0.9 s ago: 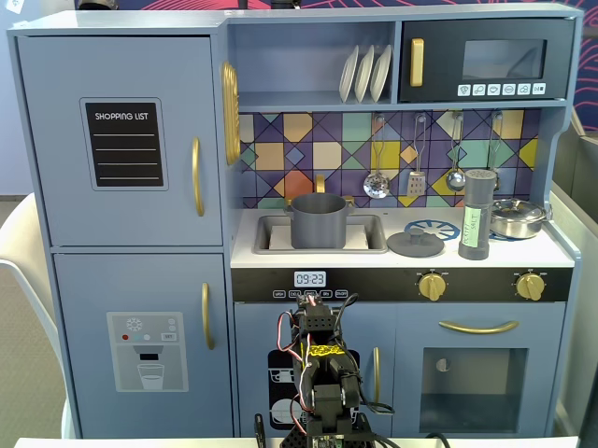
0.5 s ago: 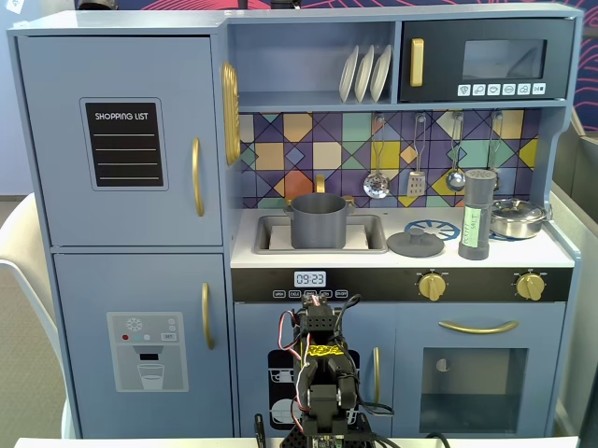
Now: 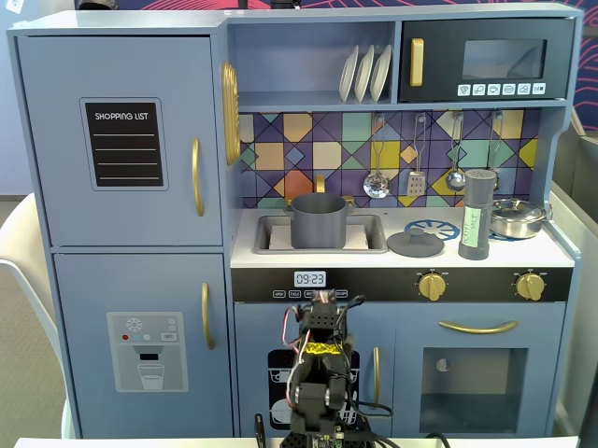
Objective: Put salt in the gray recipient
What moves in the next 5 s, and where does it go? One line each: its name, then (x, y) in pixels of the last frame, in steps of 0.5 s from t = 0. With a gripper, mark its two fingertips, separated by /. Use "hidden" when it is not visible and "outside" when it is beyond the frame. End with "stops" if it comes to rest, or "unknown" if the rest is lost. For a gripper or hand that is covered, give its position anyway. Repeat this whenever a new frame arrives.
gray salt shaker with green label: (477, 215) (477, 215) (477, 215) (477, 215) (477, 214) (459, 205) (365, 165) (310, 134) (299, 132) (289, 125) (293, 130)
black robot gripper: (323, 314)/(330, 314) (404, 270)/(419, 272) (449, 233)/(479, 235) (465, 220)/(499, 222) (468, 206)/(503, 208) (449, 192)/(477, 196) (363, 144)/(377, 167) (323, 119)/(311, 149) (314, 125)/(286, 146) (305, 120)/(275, 138) (307, 121)/(278, 139)

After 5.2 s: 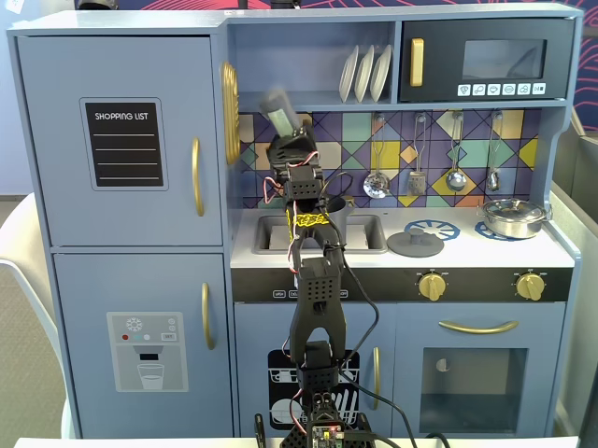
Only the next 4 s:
gray salt shaker with green label: (294, 132) (299, 145) (358, 145) (446, 174) (473, 202) (475, 211) stops
black robot gripper: (307, 121)/(279, 140) (313, 136)/(287, 157) (356, 132)/(366, 151) (436, 166)/(466, 167) (464, 192)/(496, 192) (464, 205)/(496, 206) (455, 210)/(489, 214) (393, 248)/(418, 251) (319, 295)/(333, 295)

